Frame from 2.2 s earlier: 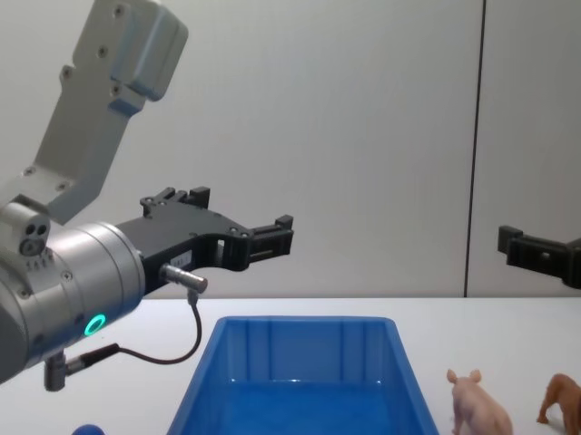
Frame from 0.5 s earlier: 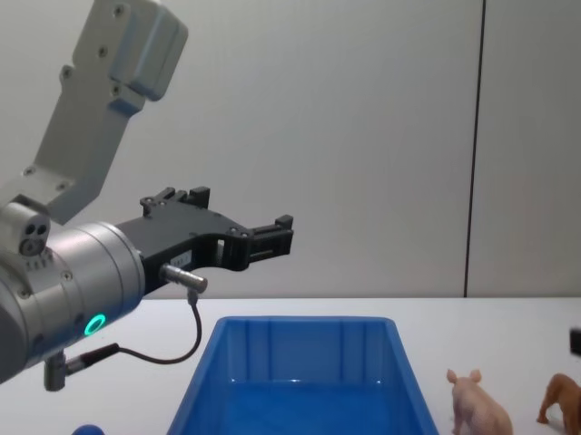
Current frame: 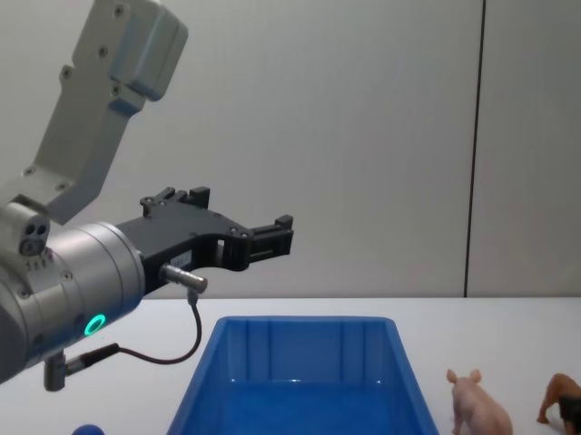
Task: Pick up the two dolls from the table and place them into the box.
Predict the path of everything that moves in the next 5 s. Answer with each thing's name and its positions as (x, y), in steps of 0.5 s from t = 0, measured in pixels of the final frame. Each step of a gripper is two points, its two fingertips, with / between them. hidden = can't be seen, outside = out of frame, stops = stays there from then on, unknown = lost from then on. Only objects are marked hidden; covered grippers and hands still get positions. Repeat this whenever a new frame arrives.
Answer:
brown toy lion: (574, 408) (572, 399) (568, 386) (521, 299) (431, 282) (292, 379) (276, 414) (281, 417) stops
pink toy pig: (479, 411) (479, 411) (479, 411) (479, 411) (479, 411) (479, 411) (479, 411) (479, 411) (479, 411) (479, 411) (479, 394)
right gripper: (565, 407)/(579, 381) (554, 409)/(579, 386) (551, 396)/(579, 382) (500, 310)/(533, 297) (412, 270)/(446, 257) (331, 294)/(379, 273) (361, 292)/(421, 266) (396, 325)/(457, 299) (426, 369)/(487, 344) (457, 413)/(517, 388) (467, 408)/(514, 388)

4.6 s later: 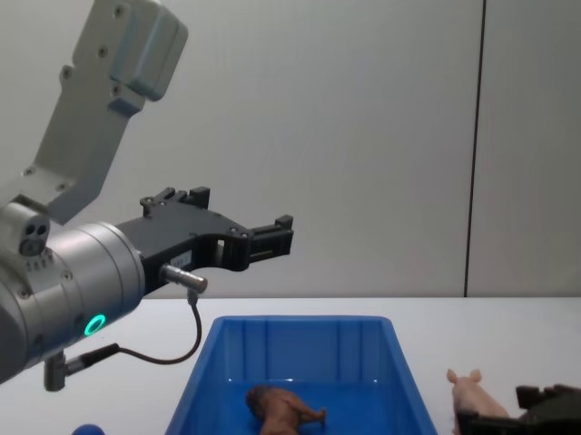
pink toy pig: (479, 411) (478, 389) (475, 358) (409, 383) (344, 407) (319, 419) stops
left gripper: (203, 197)/(287, 225) (203, 197)/(287, 225) (203, 197)/(287, 225) (203, 197)/(287, 225) (203, 197)/(287, 225) (203, 197)/(287, 225) (203, 197)/(287, 225) (184, 205)/(268, 235) (120, 251)/(208, 284) (57, 325)/(147, 358) (40, 391)/(128, 418)
right gripper: (463, 422)/(523, 397) (468, 404)/(512, 385) (470, 377)/(499, 363) (402, 342)/(440, 325) (334, 307)/(381, 286) (333, 285)/(389, 259) (401, 276)/(461, 249) (453, 273)/(514, 247) (471, 273)/(533, 247) (477, 273)/(539, 247) (478, 273)/(540, 247)

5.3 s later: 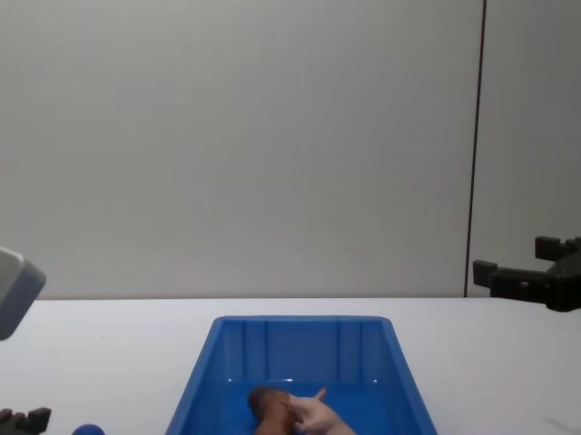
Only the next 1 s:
blue round-topped toy: (88, 433) (89, 432) (107, 389)
left gripper: (43, 418)/(130, 433) (70, 431)/(108, 433) (89, 380)/(131, 398)

